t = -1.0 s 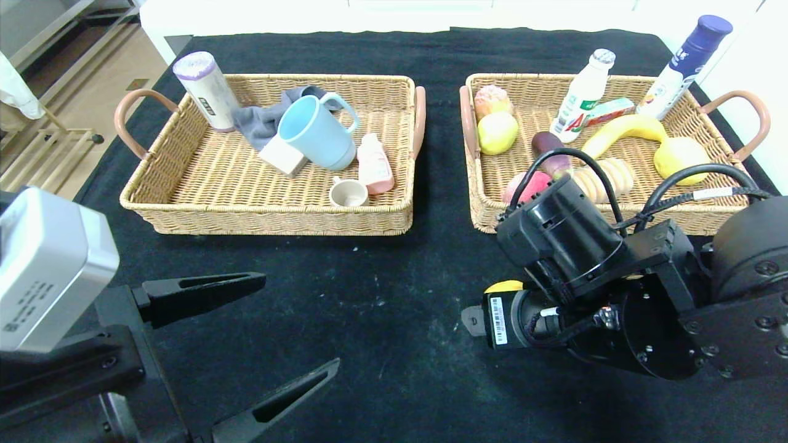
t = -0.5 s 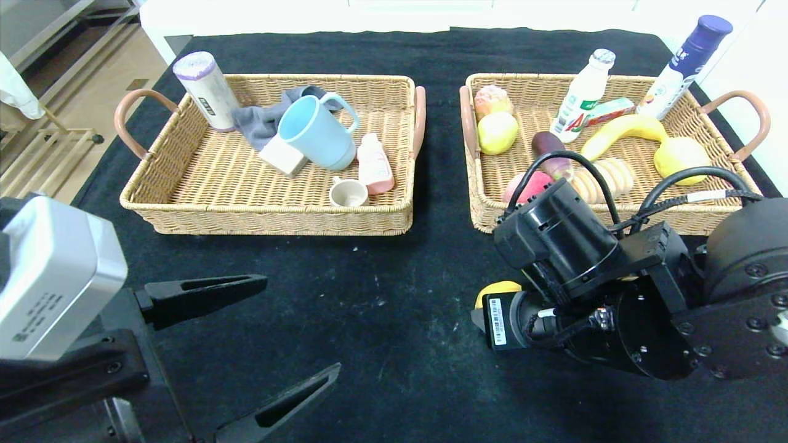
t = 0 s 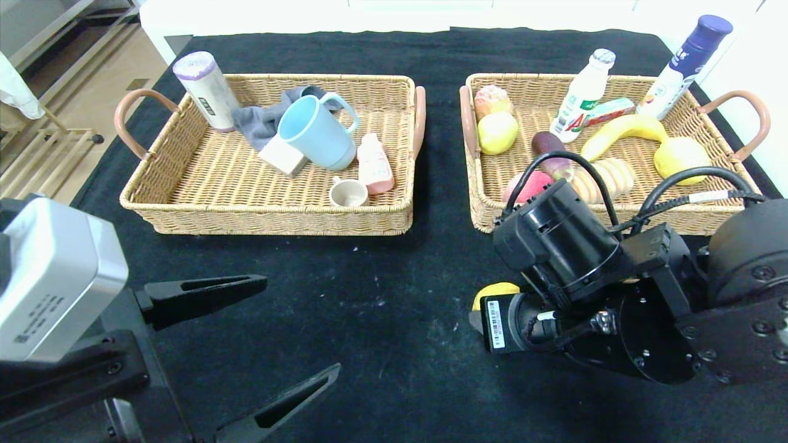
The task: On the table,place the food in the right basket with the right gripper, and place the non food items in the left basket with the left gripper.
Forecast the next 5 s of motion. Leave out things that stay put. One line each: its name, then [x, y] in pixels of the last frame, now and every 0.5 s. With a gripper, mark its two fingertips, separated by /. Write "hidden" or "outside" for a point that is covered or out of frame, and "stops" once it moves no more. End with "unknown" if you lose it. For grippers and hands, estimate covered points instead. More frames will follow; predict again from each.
yellow pear: [511, 305] [537, 280] [593, 239] [651, 188] [663, 151] [655, 163] [654, 184] [669, 188] stops
robot's left gripper: [263, 279]/[333, 367] [262, 282]/[332, 374] [262, 282]/[332, 374] [264, 283]/[334, 375] [264, 284]/[334, 376] [263, 284]/[333, 376] [261, 282]/[331, 374] [265, 284]/[335, 374] [218, 271]/[295, 335] [61, 310]/[150, 365] outside
robot's right gripper: [478, 315]/[526, 311] [494, 290]/[546, 287] [549, 246]/[601, 241] [618, 188]/[673, 185] [623, 150]/[674, 150] [610, 157]/[665, 158] [603, 158]/[670, 157] [607, 167]/[683, 164] [670, 213]/[761, 197] outside outside

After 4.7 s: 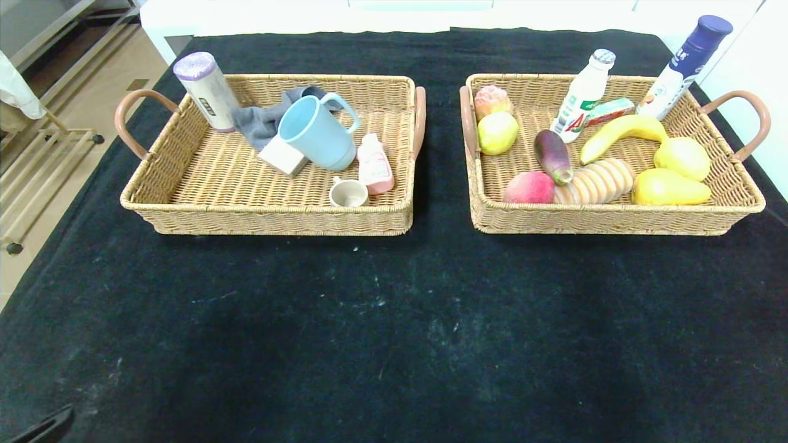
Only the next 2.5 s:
robot's left gripper: outside/[83, 399] outside outside outside outside outside

